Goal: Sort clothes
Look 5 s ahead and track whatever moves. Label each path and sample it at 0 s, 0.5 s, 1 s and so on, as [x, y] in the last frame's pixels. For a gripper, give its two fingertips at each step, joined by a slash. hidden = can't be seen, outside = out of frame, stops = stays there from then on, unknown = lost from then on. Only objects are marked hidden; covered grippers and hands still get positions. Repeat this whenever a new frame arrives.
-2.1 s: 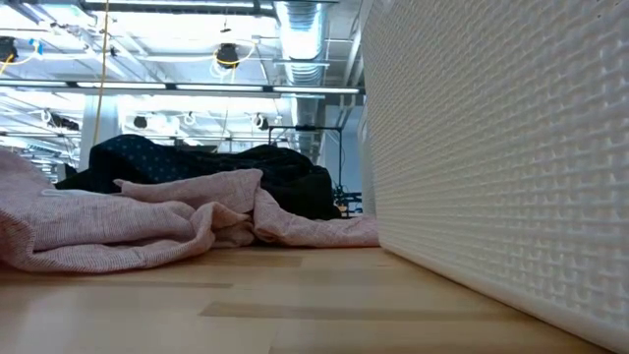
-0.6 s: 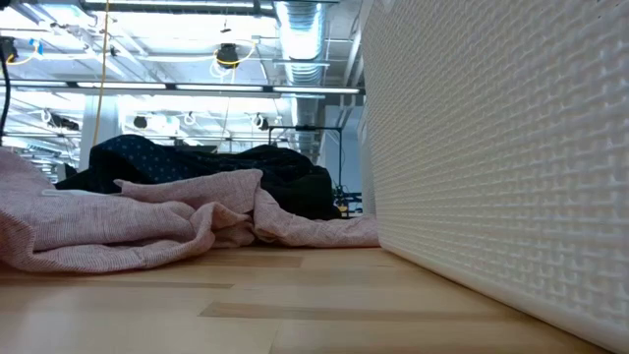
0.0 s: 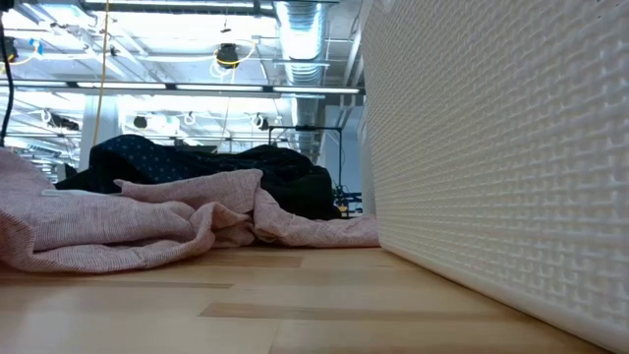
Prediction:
light blue cloth: hidden hidden hidden hidden hidden hidden [8, 67] [31, 36] [83, 8] hidden hidden

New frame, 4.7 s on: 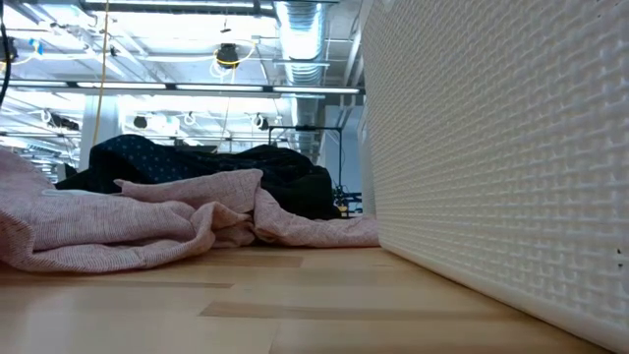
robot's left gripper: outside outside outside outside outside outside [68, 36]/[3, 5] [11, 133]/outside outside outside outside

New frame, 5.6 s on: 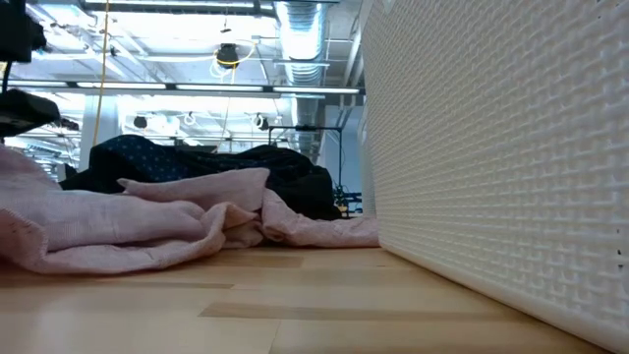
pink striped shirt: [151, 216] [142, 191] [159, 134] [174, 116] [182, 112] [173, 115] [174, 112] [180, 114] [221, 108] [302, 90] [332, 84]
white sock: [103, 212] hidden [120, 213] [121, 212] [126, 213] [146, 215] [158, 215] stops
robot's left gripper: outside [3, 81]/[2, 81] outside outside outside outside outside outside outside outside outside

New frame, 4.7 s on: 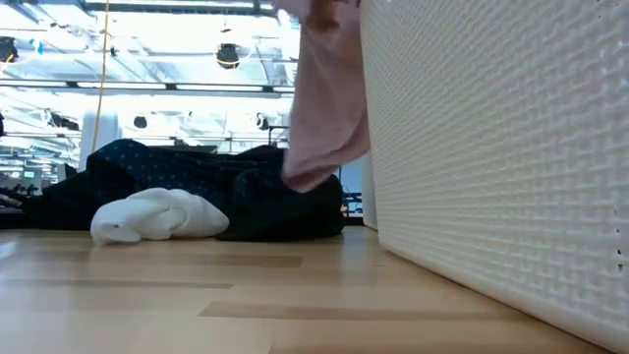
pink striped shirt: [332, 84] [332, 84] [350, 84] [352, 69] [329, 28] [326, 14] [339, 26] [355, 44] hidden hidden hidden
robot's left gripper: outside outside [381, 15]/outside outside outside outside outside outside outside [429, 32]/[430, 30] [423, 58]/[428, 51]
robot's right gripper: outside outside outside outside outside outside outside [415, 16]/[415, 16] [450, 45]/[450, 45] [470, 65]/[473, 64] [468, 64]/[484, 62]

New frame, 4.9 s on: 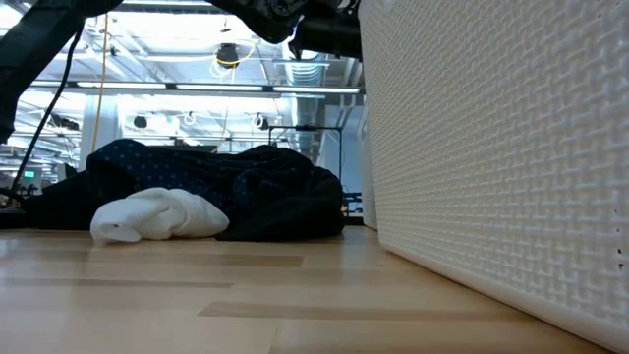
robot's left gripper: [424, 52]/[428, 46] [420, 69]/[425, 61] [415, 66]/[418, 57] [388, 39]/[386, 27] outside outside outside outside outside outside outside
robot's right gripper: [468, 67]/[483, 64] [459, 31]/[473, 36] [441, 67]/[452, 69] [455, 98]/[465, 96] [457, 133]/[468, 130] [466, 174]/[478, 171] [483, 191]/[495, 187] [466, 175]/[479, 173] [449, 115]/[460, 117] [441, 50]/[449, 59] outside

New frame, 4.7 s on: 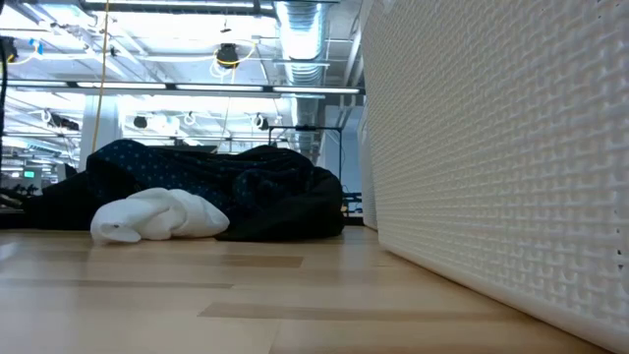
black garment: [208, 195] [208, 195] [208, 195] [208, 195] [208, 195] [208, 195] [208, 197] [207, 185] [202, 152] [195, 130] [186, 122]
navy dotted garment: [191, 181] [191, 181] [191, 181] [191, 181] [191, 181] [191, 181] [191, 184] [189, 183] [186, 183] [173, 190] [173, 190]
white sock: [158, 215] [158, 215] [158, 215] [158, 215] [158, 215] [158, 215] [158, 215] [158, 215] [158, 215] [158, 215] [175, 217]
robot's left gripper: outside outside [174, 22]/[162, 7] [179, 92]/[175, 92] [190, 125]/[190, 130] [208, 162]/[207, 167] [206, 191]/[205, 193] [213, 155]/[213, 155] [222, 30]/[222, 30] outside outside
robot's right gripper: [429, 14]/[434, 26] outside outside outside outside outside outside outside outside outside [257, 36]/[275, 52]

